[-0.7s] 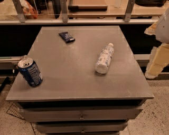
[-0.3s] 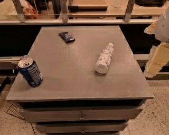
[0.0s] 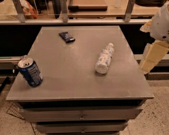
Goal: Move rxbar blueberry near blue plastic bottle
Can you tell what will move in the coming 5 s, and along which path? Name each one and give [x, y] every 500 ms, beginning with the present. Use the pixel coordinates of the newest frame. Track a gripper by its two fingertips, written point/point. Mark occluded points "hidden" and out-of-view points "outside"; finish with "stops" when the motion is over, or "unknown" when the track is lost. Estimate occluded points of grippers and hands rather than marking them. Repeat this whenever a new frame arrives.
robot gripper: [142, 72]/[141, 29] [117, 63]/[121, 23] [108, 59]/[115, 22] [103, 54]/[111, 21] [87, 43]/[97, 21] [73, 36]/[86, 17] [63, 34]/[77, 17] [55, 37]/[70, 20] [52, 40]/[67, 23] [52, 43]/[67, 26] [56, 42]/[69, 29]

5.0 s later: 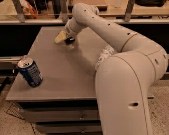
dark blue rxbar blueberry: [67, 37] [67, 37] [69, 36] [77, 34] [95, 33] [114, 32] [130, 34] [130, 40] [128, 47] [125, 53] [122, 57]
robot gripper: [56, 42]/[69, 29] [62, 40]/[68, 33] [66, 38]/[70, 33] [75, 37]/[78, 32] [94, 36]/[97, 31] [113, 35]/[116, 30] [129, 38]/[132, 32] [129, 44]/[132, 38] [128, 51]/[130, 44] [125, 57]/[126, 48] [122, 60]/[123, 50]

